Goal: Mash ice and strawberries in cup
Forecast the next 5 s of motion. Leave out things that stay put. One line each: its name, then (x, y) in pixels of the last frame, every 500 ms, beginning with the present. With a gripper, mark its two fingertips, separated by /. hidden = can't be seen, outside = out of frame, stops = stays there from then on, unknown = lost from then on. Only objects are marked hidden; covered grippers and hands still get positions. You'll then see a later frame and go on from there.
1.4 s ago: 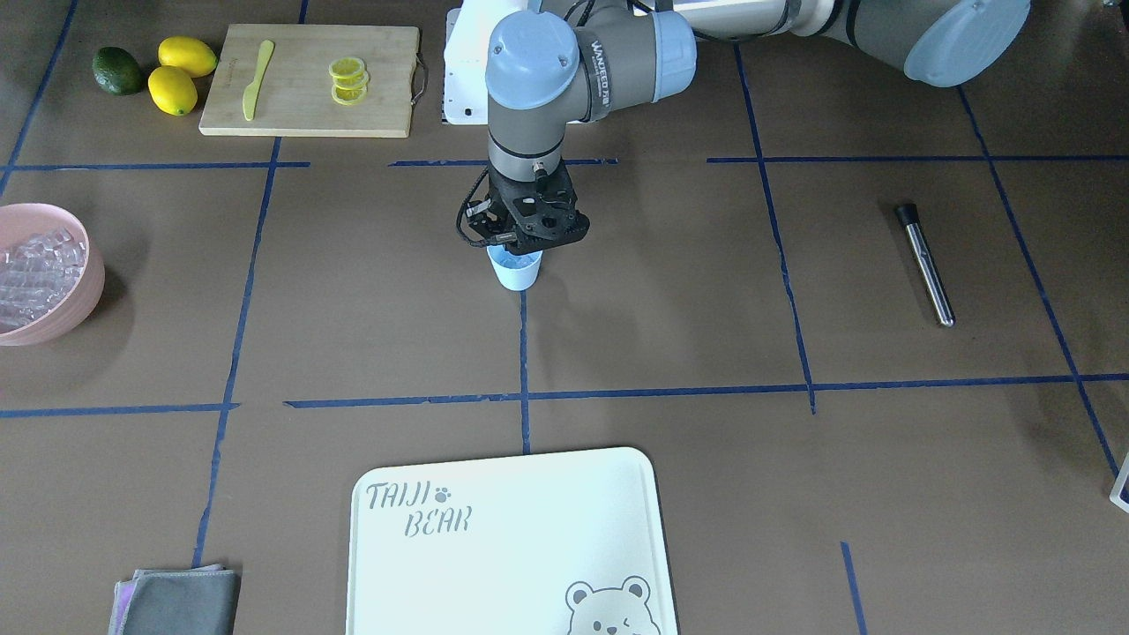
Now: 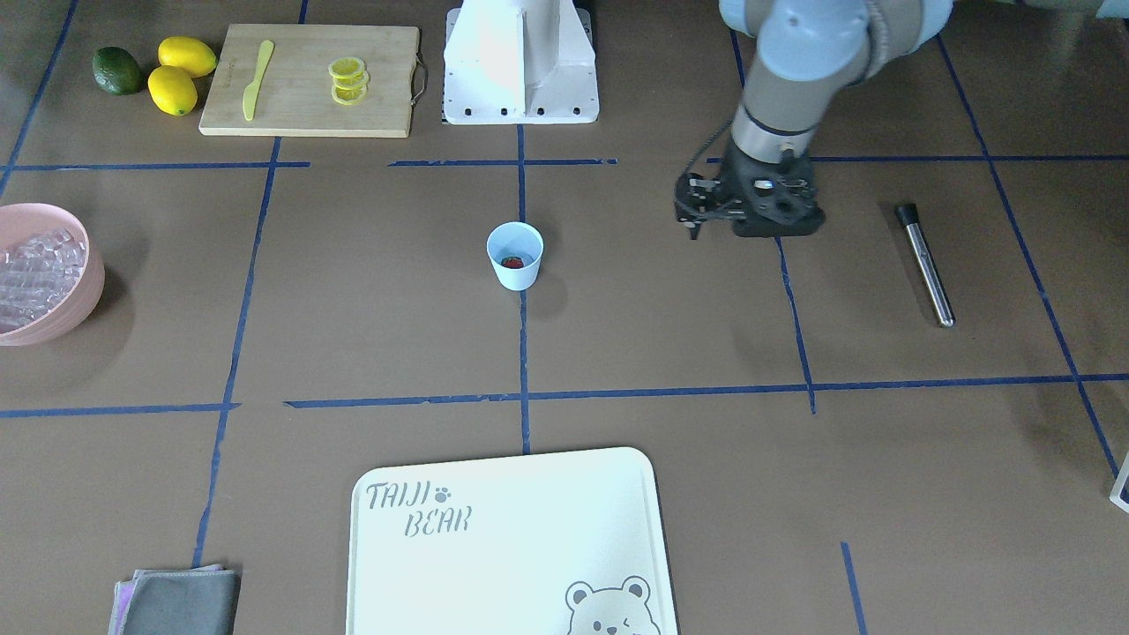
steel muddler with black tip: (926, 265) (926, 265) (926, 265) (926, 265) (926, 265) (922, 266) (906, 272) (891, 278) (848, 276) (707, 244) (610, 212)
robot's left gripper: (809, 240)/(742, 241) (1020, 238)/(948, 230) (1082, 232)/(1015, 225) (1034, 273)/(977, 275) (975, 293)/(920, 295) (959, 298)/(915, 299) (939, 301)/(923, 301) (913, 303)/(895, 299) (831, 316)/(812, 303) (691, 267)/(673, 247) (545, 200)/(532, 176)

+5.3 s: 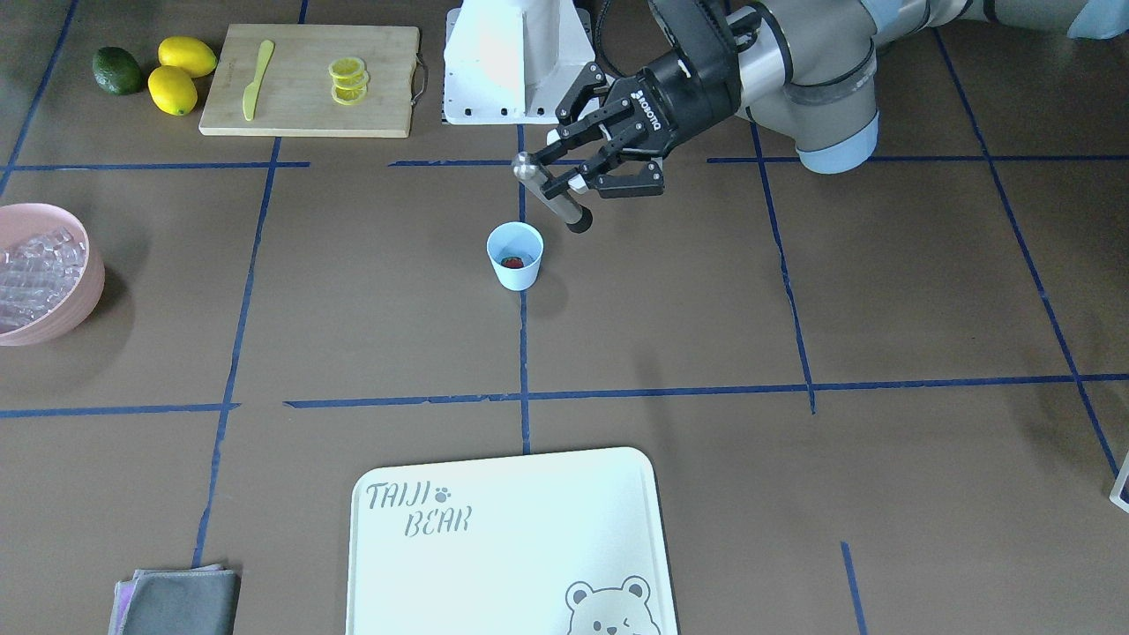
steel muddler with black tip: (554, 194) (534, 198) (515, 202) (500, 206) (502, 215) (497, 208) (486, 188) (509, 201) (555, 235) (613, 266) (787, 265)
robot's left gripper: (517, 165)/(505, 142) (476, 140)/(466, 121) (494, 188)/(484, 170) (491, 195)/(482, 177) (496, 207)/(487, 190) (488, 195)/(478, 177) (476, 167)/(464, 148) (474, 180)/(459, 163) (529, 234)/(512, 220) (700, 310)/(681, 297) (887, 317)/(864, 307)

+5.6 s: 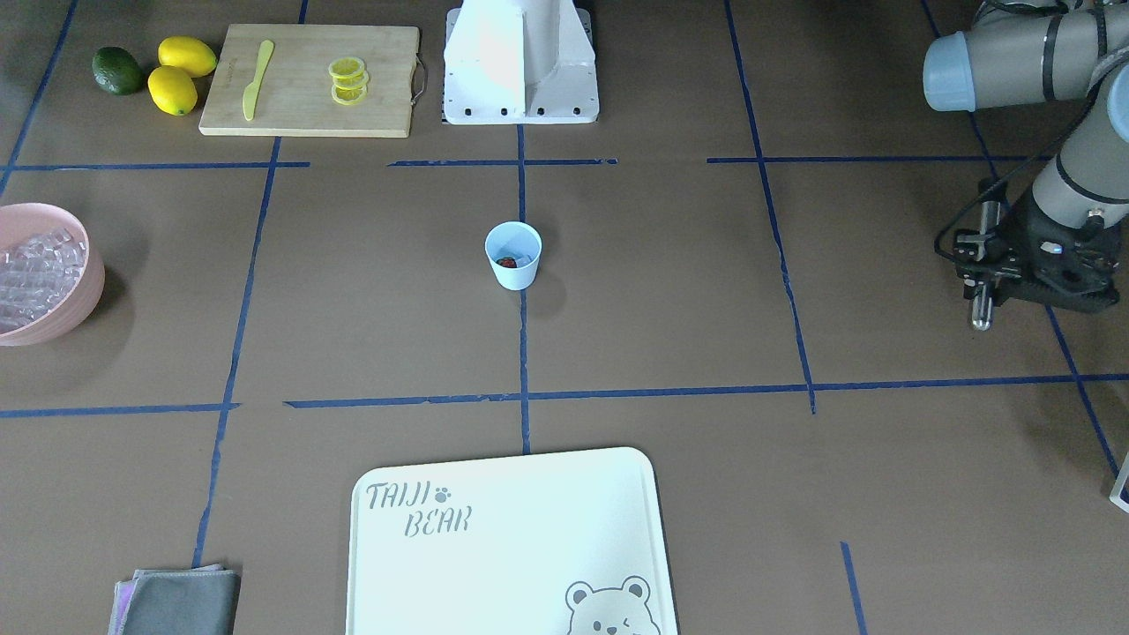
steel muddler with black tip: (984, 263) (991, 269) (998, 275) (1005, 282) (1001, 282) stops
robot's left gripper: (1010, 294)/(987, 291) (1021, 298)/(1000, 298) (1026, 319)/(1007, 320) (1023, 320)/(1005, 321) (1013, 320)/(995, 320) (1014, 313)/(968, 311) (1068, 306)/(1006, 297) outside outside outside outside

